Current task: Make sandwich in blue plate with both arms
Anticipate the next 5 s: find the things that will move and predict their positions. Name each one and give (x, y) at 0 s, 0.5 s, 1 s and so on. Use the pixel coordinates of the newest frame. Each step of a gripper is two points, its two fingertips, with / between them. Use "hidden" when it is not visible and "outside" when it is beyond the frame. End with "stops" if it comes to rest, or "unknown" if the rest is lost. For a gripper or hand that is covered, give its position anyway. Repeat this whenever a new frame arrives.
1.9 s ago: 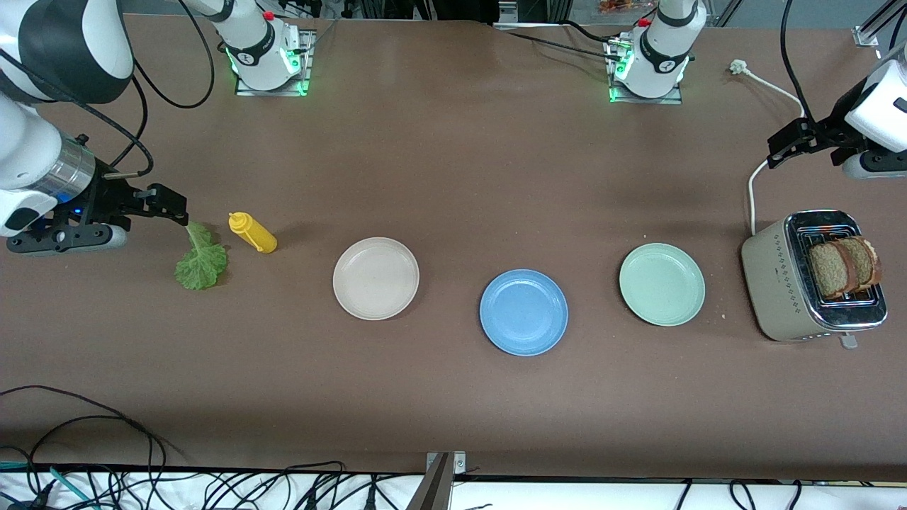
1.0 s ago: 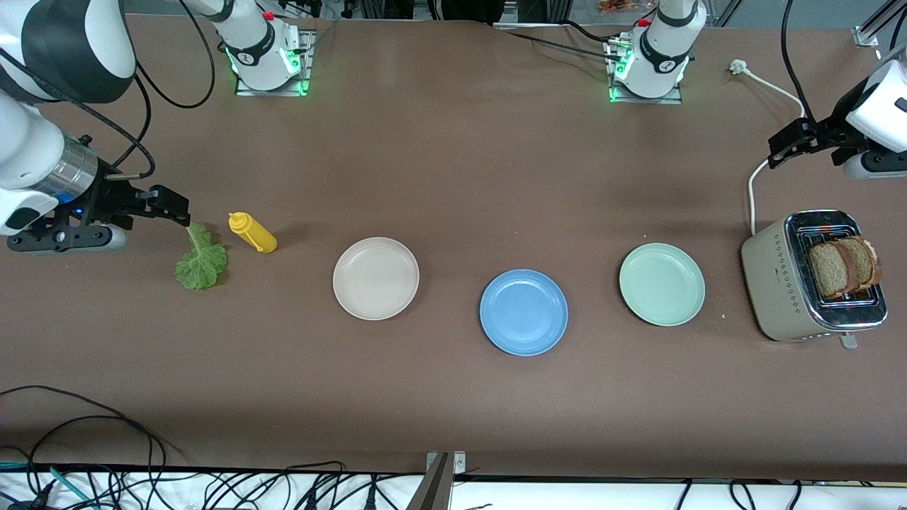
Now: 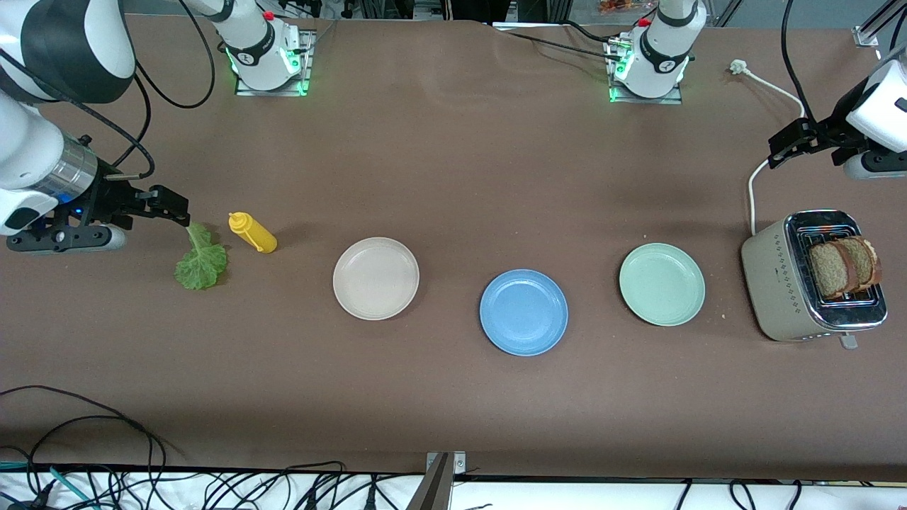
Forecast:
robot's left gripper: (772, 163)/(831, 160) (772, 163)/(831, 160) (772, 163)/(831, 160) (772, 163)/(831, 160) (772, 163)/(831, 160) (772, 163)/(831, 160) (772, 163)/(831, 160) (772, 163)/(831, 160) (773, 170)/(832, 167) (796, 191)/(855, 184) (808, 196)/(866, 187)

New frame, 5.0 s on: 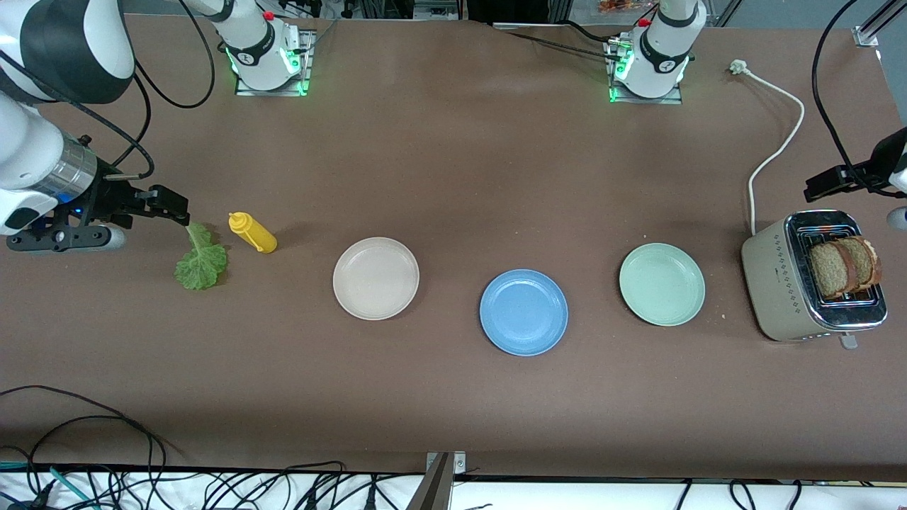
bread slice: (826, 271) (826, 271) (826, 271) (826, 271) (826, 271) (826, 271) (824, 271) (824, 269) (832, 263) (857, 239) (861, 228)
robot's left gripper: (808, 196)/(866, 187) (806, 219)/(858, 210) (815, 237)/(867, 232) (831, 250)/(882, 248) (824, 254)/(872, 252) (820, 254)/(866, 253) (819, 255)/(851, 254) (830, 255)/(836, 255) (840, 249)/(845, 249) (876, 212)/(881, 212) (887, 199)/(892, 200)

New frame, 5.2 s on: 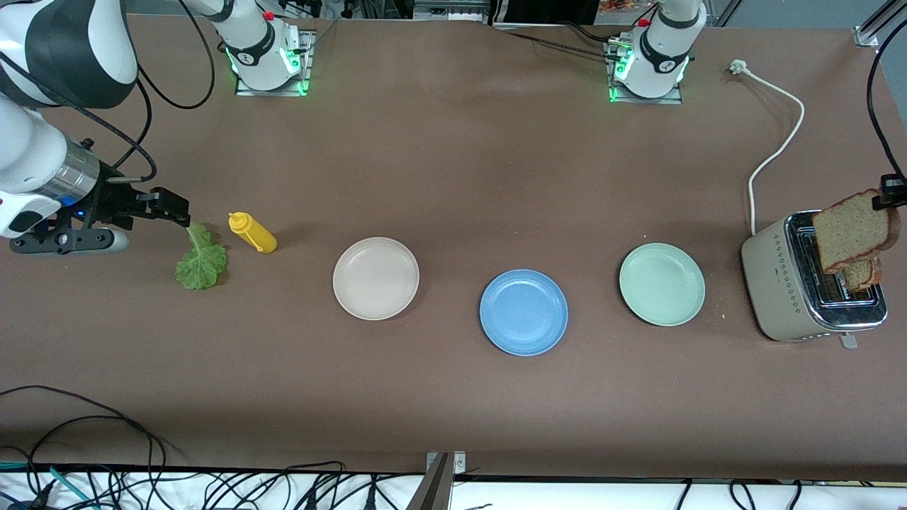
bread slice: (855, 231) (780, 239) (705, 246) (629, 257) (563, 276) (532, 288) (517, 298) (514, 301) (515, 304) (522, 306) (524, 307)
robot's left gripper: (876, 204)/(881, 204) (835, 214)/(840, 215) (729, 219)/(733, 220) (647, 235)/(651, 235) (577, 260)/(580, 261) (543, 271)/(546, 271) (527, 282)/(530, 282) (526, 286)/(529, 286) (531, 290)/(537, 290) (534, 294)/(560, 298) (564, 306)/(592, 310)
robot's right gripper: (132, 225)/(184, 222) (132, 225)/(184, 222) (132, 226)/(184, 224) (131, 227)/(183, 225) (131, 227)/(183, 225) (130, 227)/(182, 225) (129, 228)/(181, 225) (129, 228)/(181, 225) (129, 228)/(181, 225) (130, 229)/(182, 226) (107, 238)/(159, 231)

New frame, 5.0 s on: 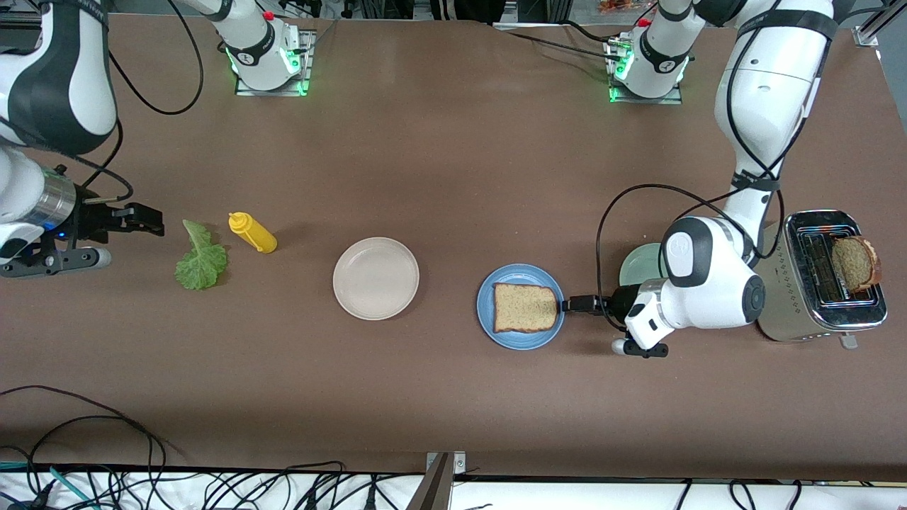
green lettuce leaf: (201, 261) (201, 261) (201, 261) (201, 261) (201, 261) (201, 263) (189, 269) (161, 278) (183, 280) (289, 278) (407, 278)
robot's left gripper: (564, 306)/(592, 310) (609, 293)/(639, 299) (686, 255)/(725, 264) (721, 202)/(772, 205) (729, 183)/(783, 186) (729, 180)/(785, 183) (733, 186)/(792, 188) (753, 196)/(807, 195) stops
robot's right gripper: (107, 238)/(159, 231) (110, 241)/(157, 233) (138, 235)/(179, 226) (152, 242)/(190, 232) (174, 241)/(209, 232) (186, 239)/(204, 234) (192, 241)/(194, 241) (158, 250)/(159, 250) (145, 243)/(147, 242) (265, 250)/(266, 248) (412, 265)/(414, 263)

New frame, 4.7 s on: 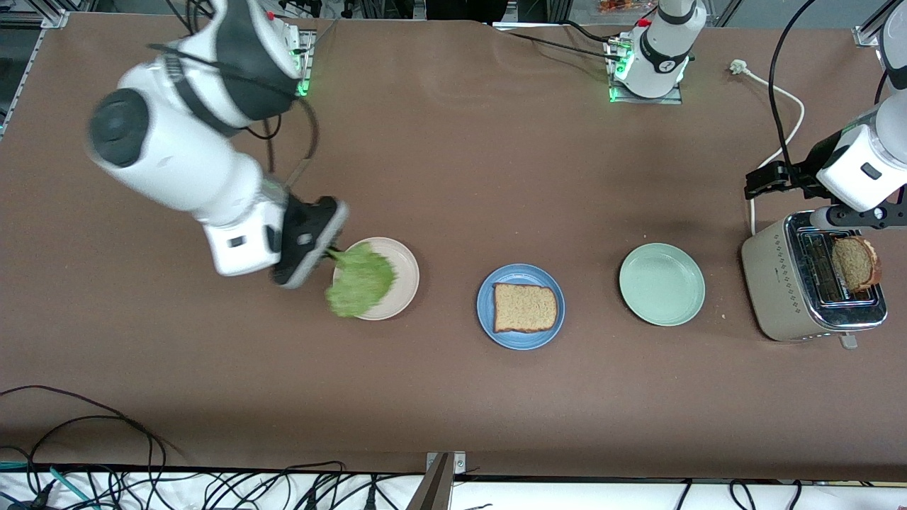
green lettuce leaf: (360, 279) (444, 277) (528, 274) (542, 279) (536, 286) (530, 293) (530, 295) (527, 302) stops
robot's left gripper: (748, 193)/(803, 193) (750, 193)/(804, 192) (764, 194)/(818, 192) (766, 195)/(819, 192) stops
robot's right gripper: (332, 257)/(334, 254) (459, 264)/(460, 262) (515, 271)/(516, 269) (511, 292)/(511, 290) (507, 298)/(507, 296) (502, 300)/(503, 299) (503, 300)/(504, 298) (499, 308)/(508, 290) (495, 312)/(512, 282) (435, 302)/(458, 266) (315, 291)/(352, 259)

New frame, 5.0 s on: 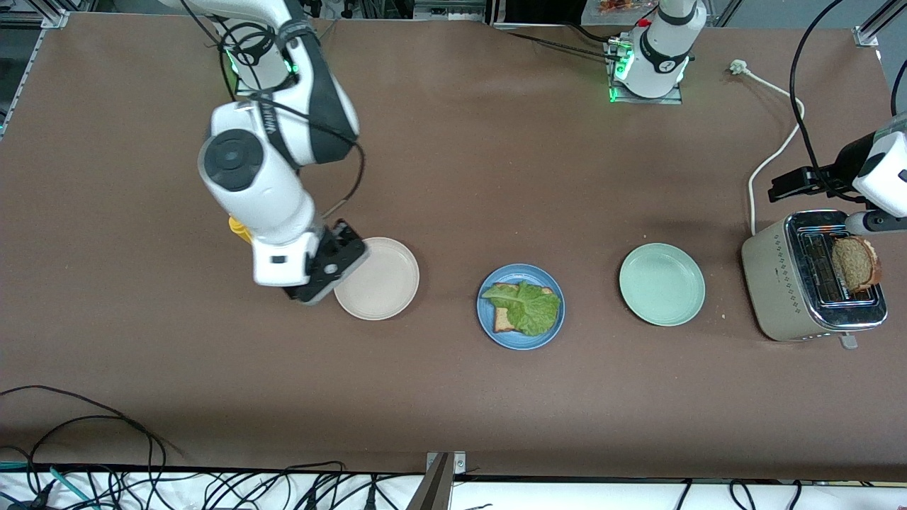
robot's right gripper: (315, 291)/(352, 259) (206, 268)/(252, 243) (154, 244)/(195, 217) (135, 224)/(166, 191) (162, 217)/(178, 178) (167, 218)/(179, 178) (201, 227)/(209, 188) (220, 237)/(225, 200) (233, 245)/(236, 207) (250, 253)/(253, 216) (273, 256)/(275, 233)

